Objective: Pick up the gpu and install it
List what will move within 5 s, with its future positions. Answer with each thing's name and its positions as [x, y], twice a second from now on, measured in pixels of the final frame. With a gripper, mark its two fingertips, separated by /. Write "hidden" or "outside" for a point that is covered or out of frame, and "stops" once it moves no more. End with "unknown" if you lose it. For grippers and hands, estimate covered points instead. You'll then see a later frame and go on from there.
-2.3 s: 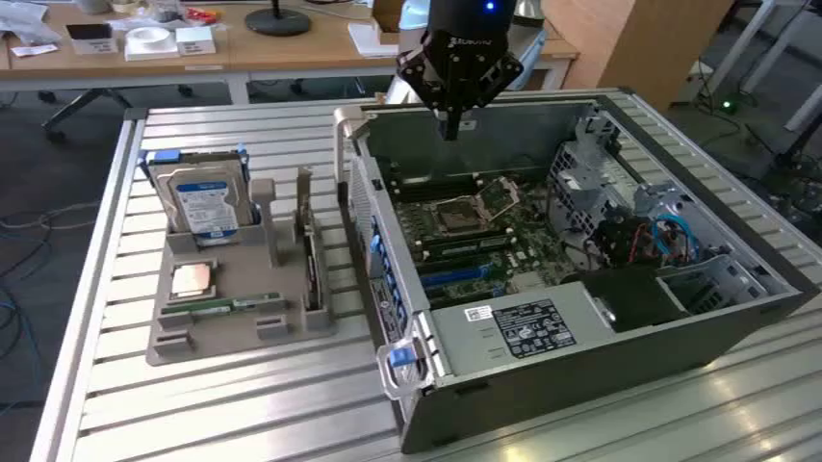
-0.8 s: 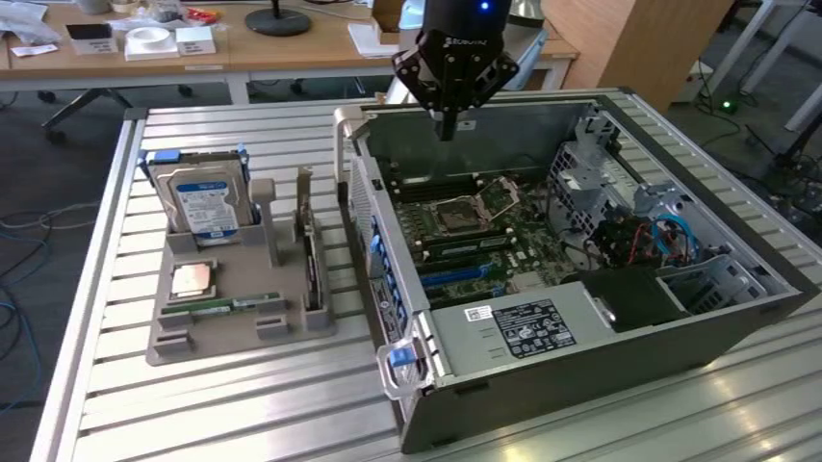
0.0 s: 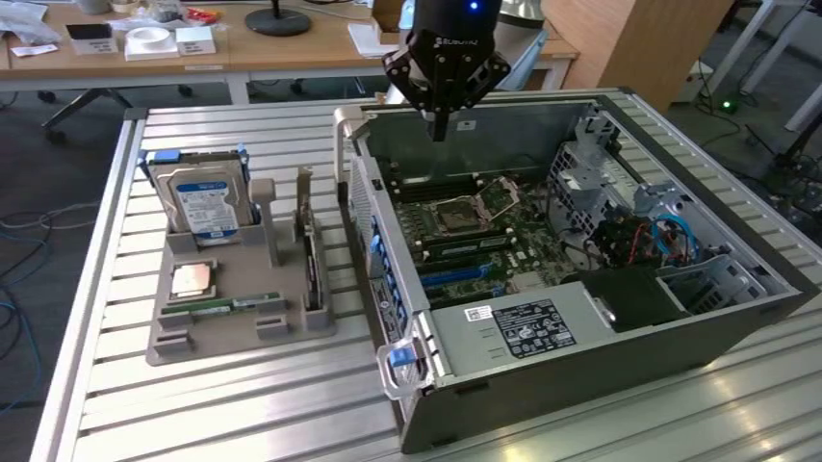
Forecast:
gripper: [434, 132]/[434, 132] [429, 132]/[429, 132] [425, 133]/[424, 133] [419, 133]/[419, 133] [413, 134]/[413, 134] [407, 134]/[407, 134] [400, 135]/[400, 135] [394, 135]/[394, 135] [388, 136]/[388, 136] [382, 136]/[381, 136] [374, 137]/[374, 137]

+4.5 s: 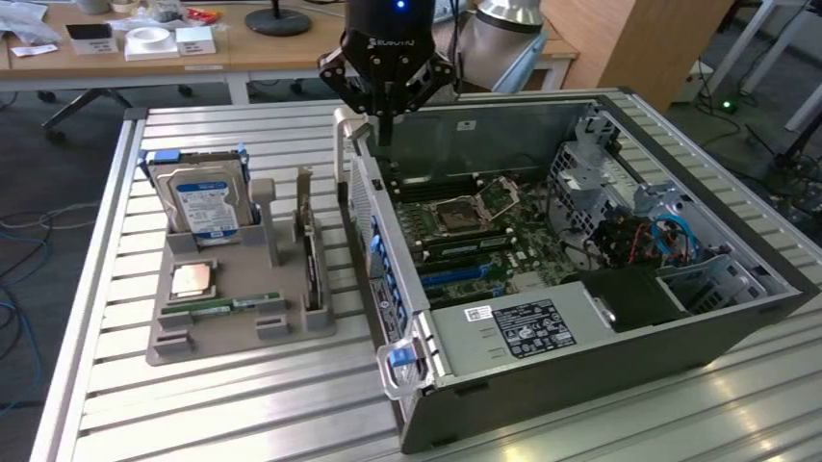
gripper: [382, 136]/[381, 136] [374, 137]/[374, 137] [365, 138]/[365, 138] [355, 139]/[355, 139] [345, 140]/[345, 140] [336, 141]/[336, 141] [326, 141]/[326, 141] [317, 142]/[317, 142] [309, 143]/[308, 143] [300, 144]/[300, 144] [298, 144]/[297, 144]

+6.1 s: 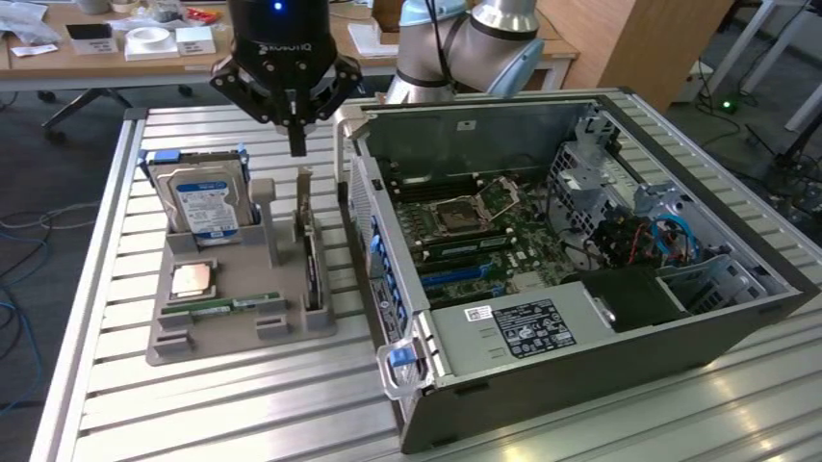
gripper: [298, 147]/[298, 148] [299, 151]/[298, 151] [299, 155]/[299, 155] [299, 158]/[299, 158] [297, 159]/[296, 159] [296, 159]/[296, 159] [296, 160]/[296, 160] [296, 160]/[296, 160] [297, 160]/[296, 160] [307, 159]/[286, 161] [314, 158]/[278, 160]

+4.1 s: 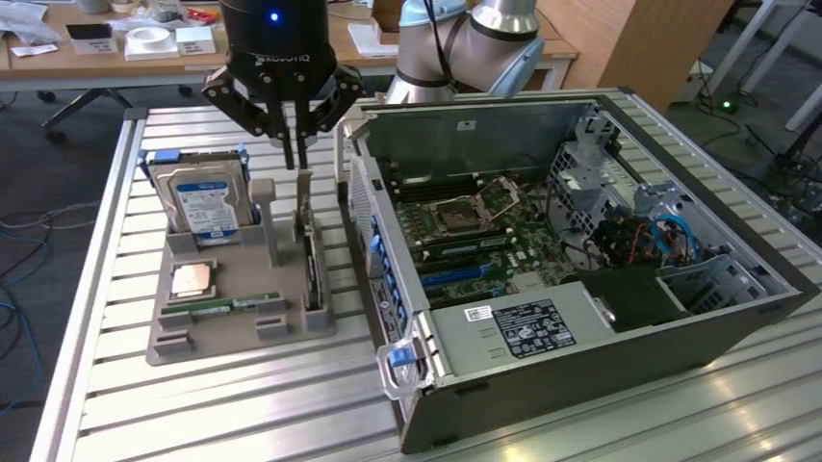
gripper: [297, 160]/[296, 160] [308, 159]/[285, 161] [316, 158]/[276, 160] [316, 159]/[276, 162] [316, 164]/[277, 166] [317, 169]/[278, 171] [317, 173]/[279, 176] [317, 177]/[279, 180] stops

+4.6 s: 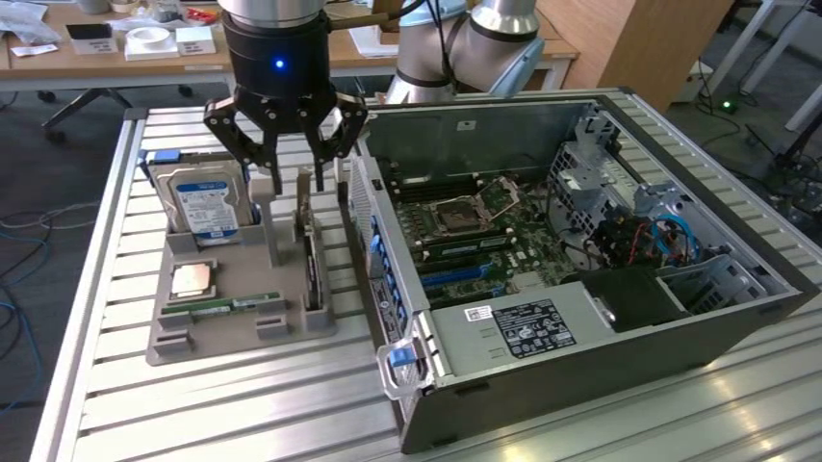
gripper: [317, 182]/[280, 184] [318, 182]/[280, 185] [318, 187]/[281, 189] [318, 191]/[282, 193] [318, 193]/[282, 196] [319, 199]/[283, 201] [319, 204]/[284, 207] [319, 208]/[285, 211] [320, 211]/[285, 214] [320, 215]/[286, 218] [320, 219]/[286, 222]

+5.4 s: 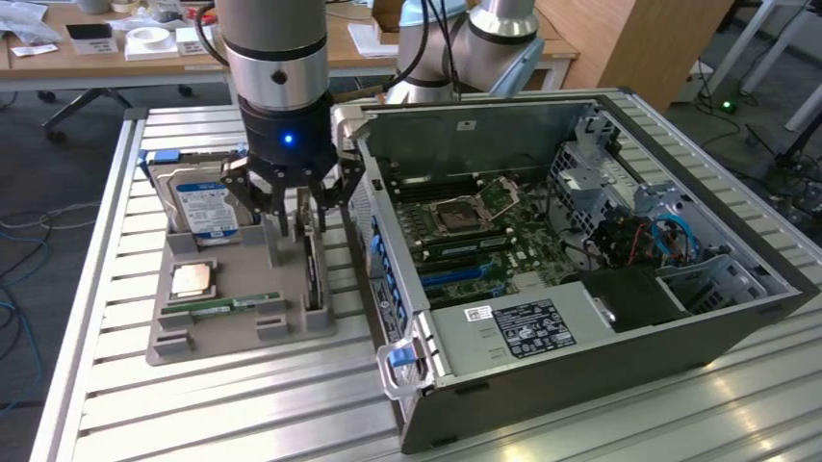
gripper: [320, 222]/[287, 225] [321, 225]/[287, 228] [321, 229]/[288, 232] [321, 232]/[289, 235] [322, 233]/[289, 236] [325, 233]/[292, 236] [326, 236]/[294, 239] [327, 240]/[295, 243] [327, 243]/[296, 246] stops

